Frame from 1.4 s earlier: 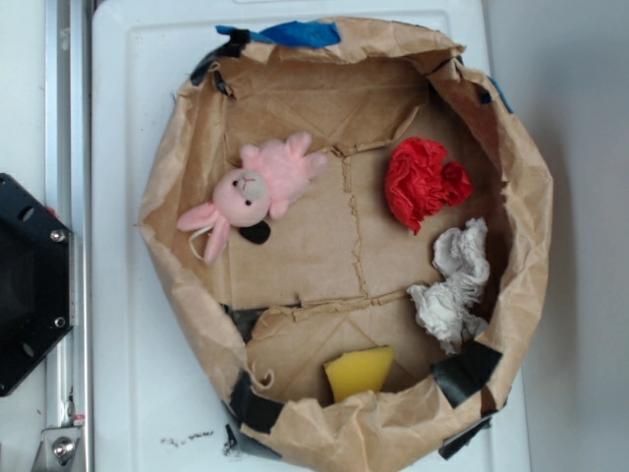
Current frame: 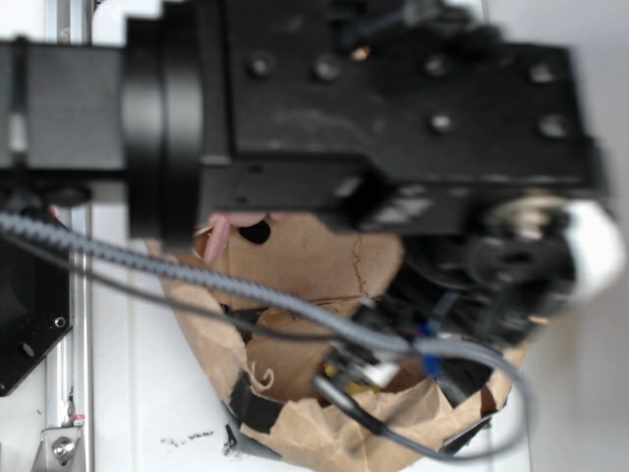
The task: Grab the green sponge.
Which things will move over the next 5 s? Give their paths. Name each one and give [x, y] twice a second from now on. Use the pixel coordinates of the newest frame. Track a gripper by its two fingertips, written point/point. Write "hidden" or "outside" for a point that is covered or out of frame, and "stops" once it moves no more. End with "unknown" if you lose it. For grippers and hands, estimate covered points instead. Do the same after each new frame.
yellow sponge: [361, 376] [361, 376] [361, 376] [361, 376] [360, 377] [359, 382] [359, 388] [360, 393] [361, 385] [366, 377] [373, 369]
crumpled white cloth: hidden hidden [453, 285] [453, 285] [451, 287] [448, 290] [445, 292] [444, 294] [451, 291] [456, 283] [460, 273]
robot's right gripper: [445, 220]/[381, 309] [396, 217]/[320, 288] [396, 216]/[320, 287] [405, 237]/[326, 287] [396, 271]/[312, 307] [405, 317]/[318, 344] [407, 350]/[318, 368] [422, 362]/[330, 379] [414, 363]/[321, 374] [406, 358]/[320, 364] [401, 358]/[335, 364]

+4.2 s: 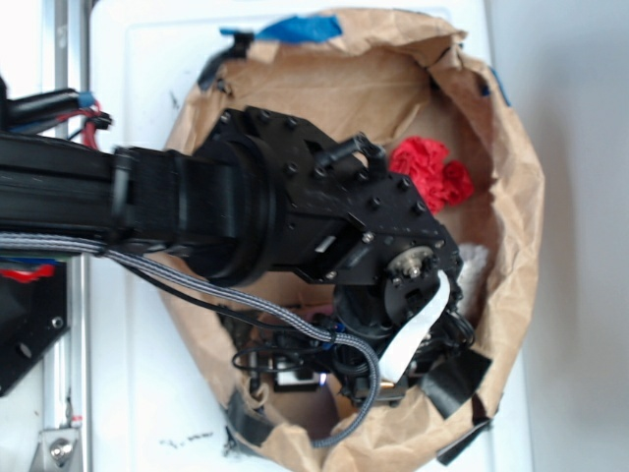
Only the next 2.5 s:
yellow sponge: [362, 382] [369, 374] [376, 366] [380, 346] [376, 278] [361, 169]
crumpled white cloth: [454, 289] [458, 279] [461, 269] [462, 258] [451, 243] [447, 244]
robot's right gripper: [408, 363]/[318, 370] [406, 356]/[324, 362] [396, 359]/[336, 365] [401, 307]/[343, 324] [368, 222]/[318, 266] [321, 115]/[302, 190]

